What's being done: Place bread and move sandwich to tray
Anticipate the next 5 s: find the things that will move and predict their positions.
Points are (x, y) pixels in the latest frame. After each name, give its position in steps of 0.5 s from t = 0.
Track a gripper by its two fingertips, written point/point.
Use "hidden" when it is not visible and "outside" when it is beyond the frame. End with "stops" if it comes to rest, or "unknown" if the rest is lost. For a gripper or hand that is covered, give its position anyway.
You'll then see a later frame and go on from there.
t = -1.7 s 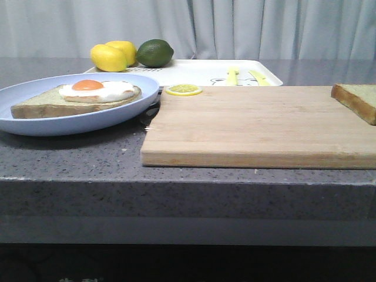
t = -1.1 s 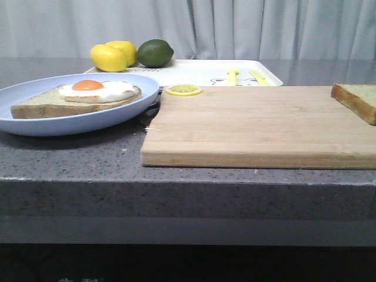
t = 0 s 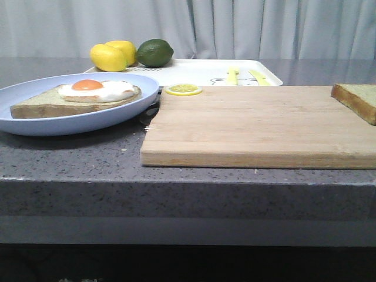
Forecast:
plain bread slice: (362, 102) (362, 102) (362, 102) (362, 102) (362, 102) (362, 102) (361, 97) (357, 85) (254, 5) (83, 23) (71, 77)

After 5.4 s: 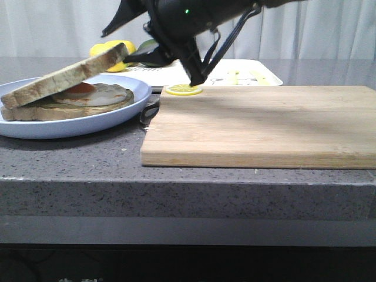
plain bread slice: (65, 76) (68, 79) (68, 79) (68, 79) (68, 79) (66, 79) (63, 78) (61, 77) (79, 46) (120, 5) (163, 21)
light blue plate: (63, 107) (63, 107) (63, 107) (63, 107) (63, 107) (61, 107) (58, 107) (57, 107) (70, 73) (108, 27) (158, 42)
bread slice with fried egg: (69, 104) (69, 104) (69, 104) (69, 104) (69, 104) (66, 104) (63, 104) (61, 103) (74, 69) (113, 23) (161, 39)
left gripper: outside outside outside outside outside outside outside outside outside (55, 22)/(47, 31) (113, 39)/(105, 45)

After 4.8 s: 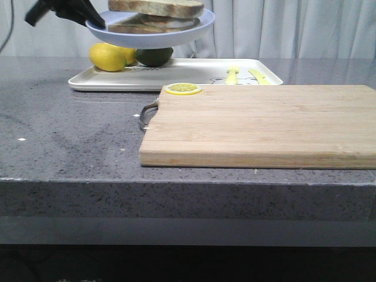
plain bread slice: (156, 6) (174, 44) (173, 46) (179, 52) stops
light blue plate: (150, 28) (169, 63) (168, 65) (171, 70) stops
bread slice with fried egg: (154, 25) (171, 62) (171, 63) (173, 66) stops
left gripper: (105, 26)/(96, 32) (126, 60)/(118, 65) (126, 62)/(117, 67) (137, 36)/(115, 52) outside outside outside outside outside outside outside

